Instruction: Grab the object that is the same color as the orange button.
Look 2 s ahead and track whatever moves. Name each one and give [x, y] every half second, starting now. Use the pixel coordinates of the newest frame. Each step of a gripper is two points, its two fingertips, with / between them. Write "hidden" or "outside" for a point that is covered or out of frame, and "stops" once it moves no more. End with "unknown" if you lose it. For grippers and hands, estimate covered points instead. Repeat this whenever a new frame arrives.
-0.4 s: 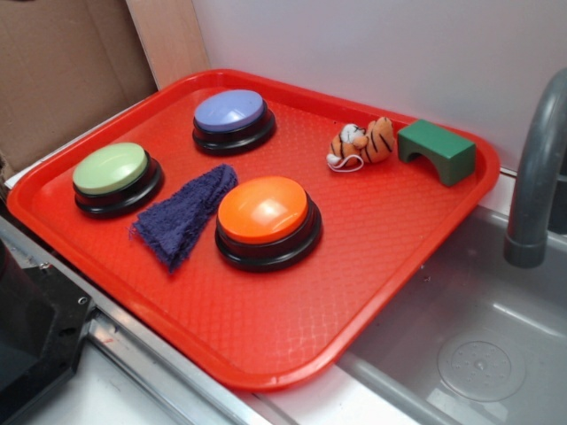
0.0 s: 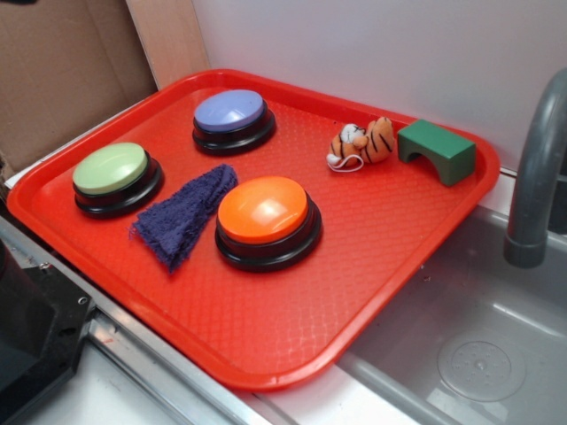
robot's right gripper: outside/[31, 4] [112, 8]/[152, 23] [277, 49]/[314, 78] [343, 118]/[374, 157] [366, 139]/[397, 180]

